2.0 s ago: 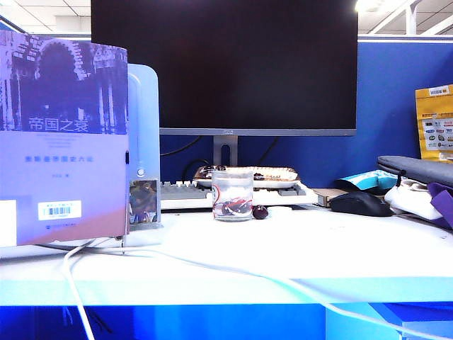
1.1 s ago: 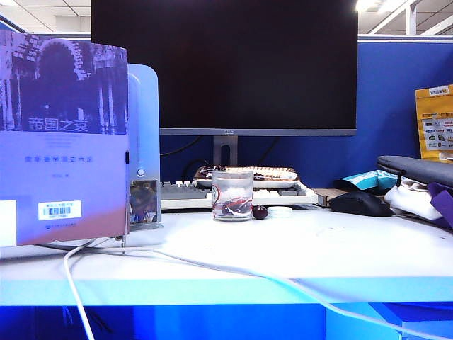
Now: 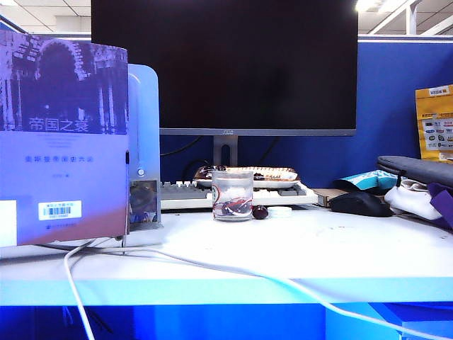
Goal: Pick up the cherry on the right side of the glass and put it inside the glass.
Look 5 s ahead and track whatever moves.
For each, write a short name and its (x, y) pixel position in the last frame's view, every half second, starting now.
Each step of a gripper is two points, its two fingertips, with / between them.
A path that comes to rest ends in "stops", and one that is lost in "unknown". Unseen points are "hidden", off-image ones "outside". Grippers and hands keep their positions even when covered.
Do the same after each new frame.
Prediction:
clear drinking glass: (233, 195) (233, 195) (233, 195) (233, 195) (233, 195) (233, 195) (233, 195) (233, 195) (221, 196) (213, 196) (213, 196)
robot's right gripper: outside (329, 18)/(330, 19) (288, 114)/(289, 115) (272, 119)/(273, 120) (264, 165)/(265, 166) (253, 166)/(254, 167) (259, 159)/(260, 159) (257, 178)/(258, 178) (241, 180)/(242, 181) (256, 194)/(257, 195) (267, 201)/(269, 201)

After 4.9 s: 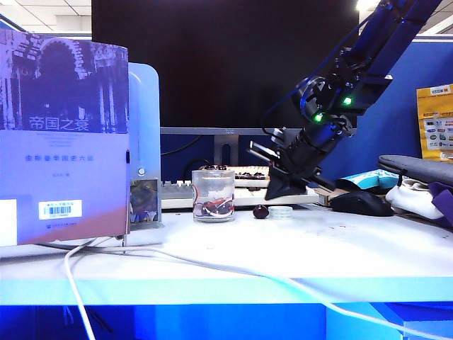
white bottle cap: (280, 211) (282, 212) (300, 212) (333, 213) stops
robot's right gripper: (264, 198)/(265, 198) (278, 207)/(280, 208) (304, 210)/(306, 210) (318, 200)/(320, 200) (290, 169)/(291, 170) (267, 177)/(287, 187) (253, 178)/(274, 189) (247, 190)/(270, 198) (250, 195)/(273, 201) (247, 200)/(271, 206) (246, 210)/(270, 215)

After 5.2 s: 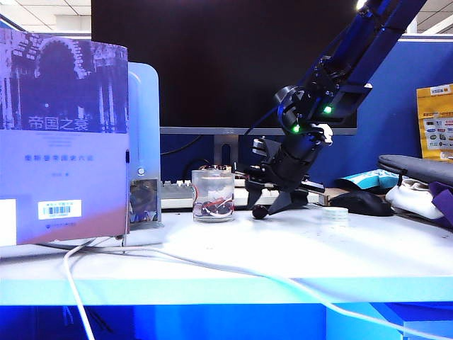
dark red cherry: (260, 212) (259, 212) (258, 212) (254, 189) (246, 144) (227, 127) (219, 143) (216, 176) (208, 204) stops
robot's right gripper: (246, 209)/(268, 214) (246, 208)/(267, 212) (245, 212)/(263, 216) (248, 201)/(260, 204) (241, 145)/(252, 149) (215, 123)/(225, 130) (205, 150)/(216, 156) (208, 159)/(223, 165) (201, 154)/(218, 162) (188, 143)/(189, 143) (197, 52)/(198, 53)

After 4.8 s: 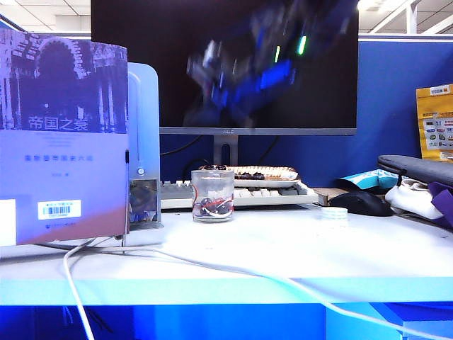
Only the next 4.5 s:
robot's right gripper: (184, 122)/(185, 123) outside outside outside outside outside outside outside outside outside

